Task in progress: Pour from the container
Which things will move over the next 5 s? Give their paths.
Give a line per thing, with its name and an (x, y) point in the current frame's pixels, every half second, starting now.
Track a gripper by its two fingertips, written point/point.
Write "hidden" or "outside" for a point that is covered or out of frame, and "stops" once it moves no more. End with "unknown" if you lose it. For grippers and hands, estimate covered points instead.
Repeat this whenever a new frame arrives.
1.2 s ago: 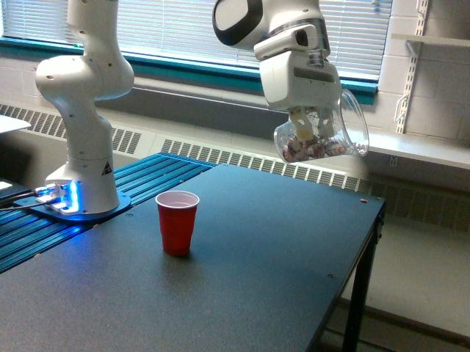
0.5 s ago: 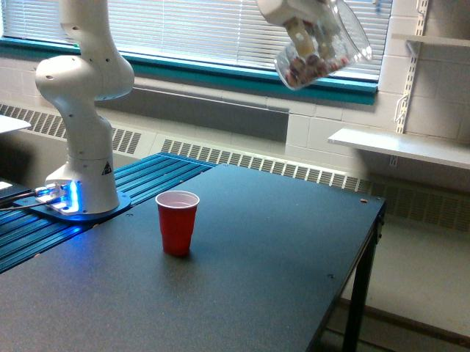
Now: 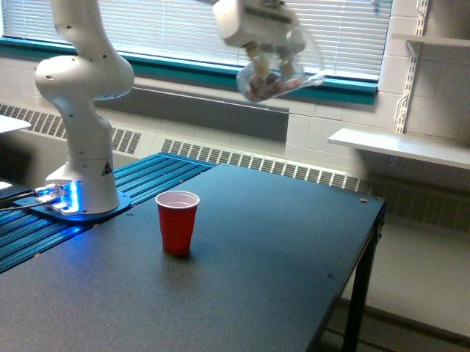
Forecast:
clear plastic cup: (281, 66) (249, 66) (229, 82) (213, 95) (193, 102) (170, 111) (167, 121) (167, 126) stops
red plastic cup: (177, 222) (177, 222) (177, 222) (177, 222) (177, 222) (177, 222) (177, 222) (179, 222) (187, 224) (198, 227) (202, 228)
gripper: (271, 79)/(273, 79) (242, 71)/(245, 71) (223, 97)/(225, 96) (210, 100)/(213, 100) (187, 109)/(189, 108) (166, 113)/(169, 113) (162, 124)/(165, 124) (162, 128)/(164, 128) (165, 126)/(167, 126) stops

